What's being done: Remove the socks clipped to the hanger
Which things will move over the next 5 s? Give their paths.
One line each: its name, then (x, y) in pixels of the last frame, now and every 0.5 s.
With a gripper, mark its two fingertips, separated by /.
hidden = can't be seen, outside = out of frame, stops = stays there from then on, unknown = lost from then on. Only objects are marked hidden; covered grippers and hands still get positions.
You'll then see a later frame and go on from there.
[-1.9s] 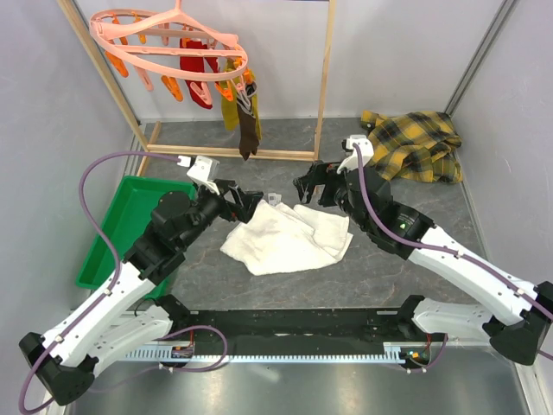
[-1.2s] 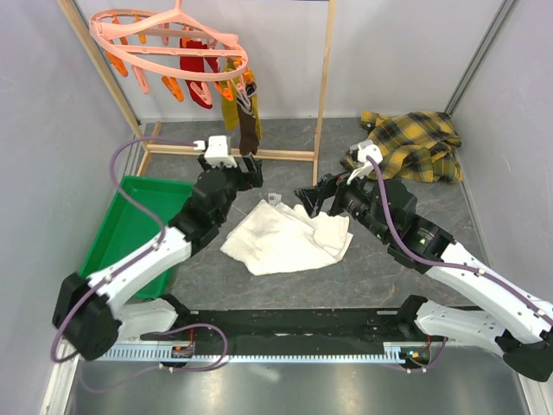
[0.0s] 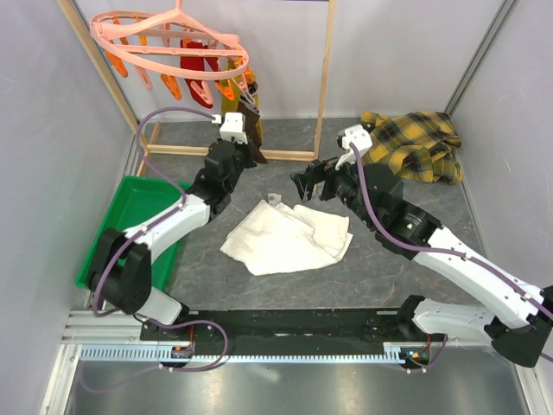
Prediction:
brown striped sock: (250, 127) (251, 134) (245, 143) (244, 148) (244, 149) (245, 161) (238, 174) (184, 197) (152, 219) (146, 225) (144, 227)
yellow sock with bear: (232, 97) (236, 97) (237, 99) (244, 102) hidden hidden hidden (234, 97) (231, 96) (235, 97) (239, 99)
red sock: (198, 73) (202, 73) (207, 73) (216, 73) (213, 73) (212, 73) (210, 73) (204, 74) (200, 74) (205, 74) (210, 73)
robot's left gripper: (252, 141)/(252, 141) (254, 146)/(254, 146) (251, 163)/(251, 163) (250, 168)/(250, 168) (251, 168)/(251, 168) (251, 168)/(251, 168) (238, 165)/(238, 165) (200, 182)/(200, 182) (150, 208)/(150, 208) (127, 203)/(148, 178) (175, 159)/(197, 152)
robot's right gripper: (293, 172)/(323, 162) (270, 114)/(295, 110) (242, 94)/(264, 89) (224, 94)/(246, 87) (217, 93)/(242, 84) (227, 84)/(233, 82) (227, 86)/(234, 84) (248, 117)/(283, 105) (295, 168)/(326, 160) (311, 175)/(343, 169) (318, 178)/(349, 173)

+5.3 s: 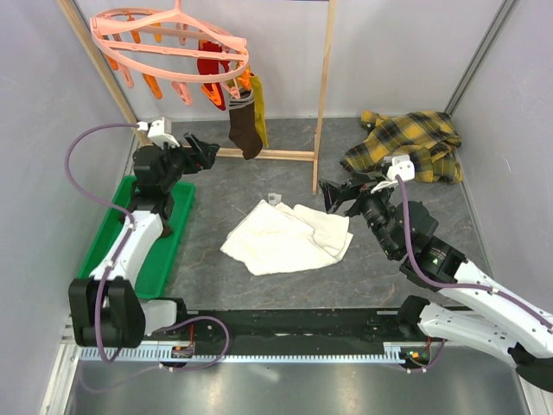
second brown striped sock: (245, 124) (245, 124) (242, 128) (239, 134) (233, 147) (228, 154) (230, 157) (232, 157) (233, 178) (233, 214) hidden
yellow sock: (257, 111) (257, 111) (254, 110) (253, 109) (253, 111) (248, 118) (247, 123) (249, 118) (251, 117) (250, 119) (248, 113)
yellow sock with bear: (240, 100) (240, 100) (238, 98) (236, 97) (240, 100) (250, 107) (253, 110) (250, 105) (251, 105) (253, 107) (242, 103)
red sock: (213, 73) (213, 73) (209, 74) (207, 74) (214, 75) (233, 79) (242, 84) (231, 79) (230, 78) (235, 81) (223, 77)
robot's left gripper: (197, 149)/(217, 145) (225, 141)/(241, 140) (240, 139)/(240, 139) (228, 149)/(228, 149) (226, 171)/(226, 171) (223, 179)/(223, 179) (228, 184)/(228, 184) (229, 183)/(229, 183) (229, 183)/(229, 183) (221, 184)/(221, 184) (144, 208)/(144, 208)
robot's right gripper: (321, 179)/(352, 173) (309, 183)/(339, 174) (304, 180)/(334, 172) (275, 141)/(308, 130) (248, 112)/(280, 99) (241, 103)/(268, 92) (226, 103)/(249, 86) (217, 100)/(234, 87) (225, 87)/(229, 84) (222, 88)/(231, 83) (237, 114)/(253, 104)

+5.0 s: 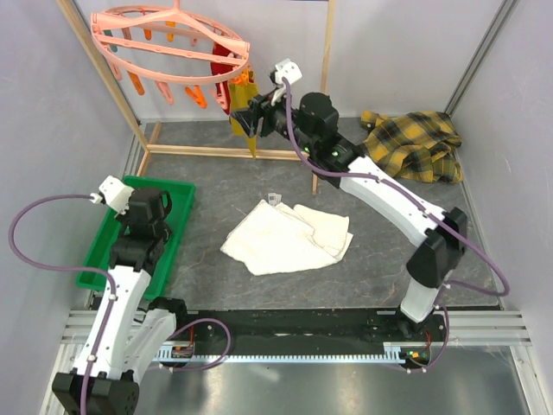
yellow sock: (247, 113) (257, 106) (251, 105) (255, 105) (253, 108) (250, 114) (243, 129) (245, 145) (248, 153) (249, 156) (230, 170)
yellow sock with bear: (242, 104) (245, 97) (236, 97) (239, 97) (245, 99) (246, 102) (247, 102) (256, 109) (251, 112) stops
red sock: (224, 77) (215, 74) (208, 76) (211, 75) (220, 75) (226, 75) (235, 77) (252, 88) (251, 95) (249, 97) hidden
robot's left gripper: (148, 205)/(148, 205) (120, 231)/(138, 207) (183, 180)/(206, 169) (223, 150)/(249, 147) (243, 124)/(269, 123) (252, 131)/(252, 131) (251, 144)/(251, 144) (258, 157)/(258, 157) (261, 169)/(261, 169) stops
robot's right gripper: (234, 112)/(250, 101) (275, 152)/(291, 142) (315, 183)/(333, 171) (333, 200)/(353, 188) (331, 201)/(350, 189) (325, 191)/(345, 180) (289, 123)/(311, 119) (248, 94)/(268, 88) (227, 102)/(247, 92) (215, 96)/(231, 88) (226, 88)/(227, 87)

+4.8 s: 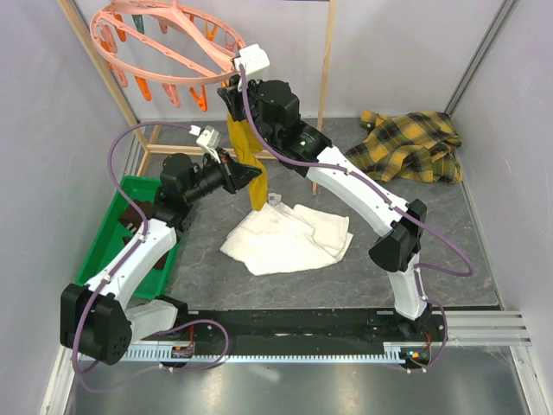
pink round clip hanger: (168, 48) (170, 48) (172, 50) (172, 50) (173, 50) (176, 52) (178, 52) (179, 53) (177, 52) (175, 51) (169, 49)
yellow sock: (248, 156) (206, 188) (169, 223) (150, 244) (147, 248) stops
yellow sock with bear: (250, 116) (250, 115) (252, 117) (251, 116) (253, 117) (254, 106) (246, 101) (240, 98) (247, 100) (254, 102) (253, 113)
red sock: hidden hidden hidden hidden (249, 98) (241, 82) (225, 78) (213, 75) (222, 75) (235, 78) (238, 84)
robot's left gripper: (260, 170)/(260, 170) (227, 174)/(227, 174) (153, 206)/(154, 206) (124, 218)/(131, 198) (171, 196)/(185, 182) (183, 188)/(197, 176) (202, 165)/(217, 162) (223, 132)/(237, 133) (229, 106)/(242, 107) (238, 108)/(250, 110) (253, 122)/(253, 122)
robot's right gripper: (225, 88)/(226, 88) (226, 88)/(228, 87) (227, 86)/(231, 84) (225, 86)/(229, 85) (217, 90)/(231, 86) (228, 111)/(256, 100) (266, 125)/(296, 114) (297, 153)/(326, 138) (308, 162)/(337, 148) (305, 161)/(333, 147) (293, 158)/(320, 145)

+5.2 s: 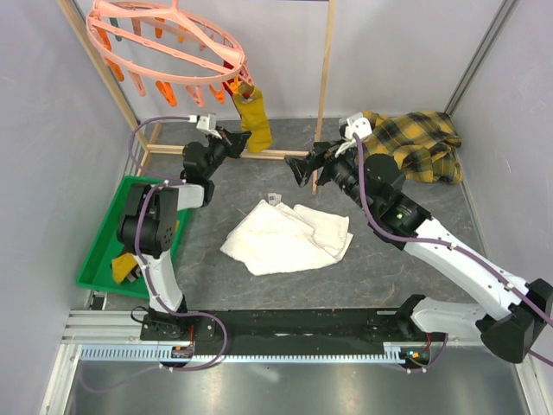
yellow sock with bear: (252, 118) (251, 128) (247, 138) (245, 146) (245, 150) (245, 150) (245, 150) (245, 149) (245, 144) stops
red sock: (237, 86) (248, 93) (251, 105) (251, 111) (250, 113) (250, 113) (250, 115) (251, 114) (252, 111) stops
robot's left gripper: (250, 132)/(250, 132) (245, 146)/(245, 146) (239, 159)/(239, 159) (240, 169)/(240, 169) (242, 173)/(242, 173) (242, 173)/(242, 173) (242, 173)/(242, 173) (242, 172)/(242, 172) (242, 169)/(242, 169) stops
robot's right gripper: (288, 156)/(315, 143) (277, 118)/(306, 103) (269, 92)/(294, 80) (236, 102)/(261, 86) (230, 93)/(250, 79) (220, 96)/(239, 83) (219, 99)/(237, 85) (225, 108)/(253, 90) (261, 176)/(283, 156) (261, 183)/(272, 172) (264, 181)/(264, 181)

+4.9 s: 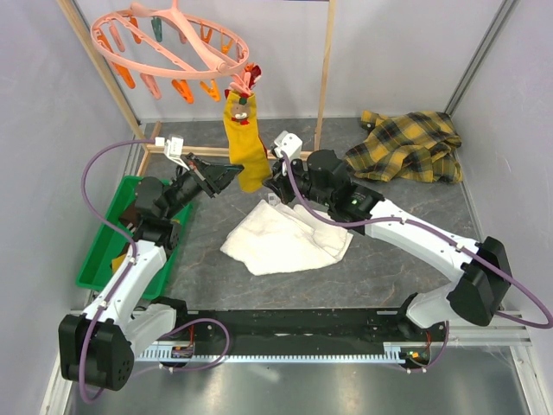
yellow sock with bear: (246, 141) (246, 142) (247, 142) (247, 142) (245, 140) (244, 135) (240, 135) (239, 134) (235, 133) (226, 129) (221, 126)
red sock: (254, 110) (254, 111) (255, 111) (255, 111) (252, 101) (254, 87) (241, 99) (246, 97) (252, 96) (251, 100) (254, 95)
robot's left gripper: (242, 165)/(242, 165) (243, 167)/(243, 167) (244, 165)/(244, 165) (244, 165)/(244, 165) (236, 162)/(245, 166) (230, 164)/(242, 168) (235, 168)/(235, 168) (236, 167)/(236, 167) (231, 165)/(231, 165) (217, 155)/(217, 155) (210, 153)/(210, 153)
robot's right gripper: (264, 181)/(264, 181) (272, 174)/(285, 162) (269, 185)/(275, 175) (268, 178)/(273, 171) (264, 173)/(264, 173) (249, 180)/(249, 180) (247, 168)/(253, 161) (250, 97)/(271, 76) (242, 97)/(259, 79) (249, 88)/(259, 73) (246, 92)/(254, 77)

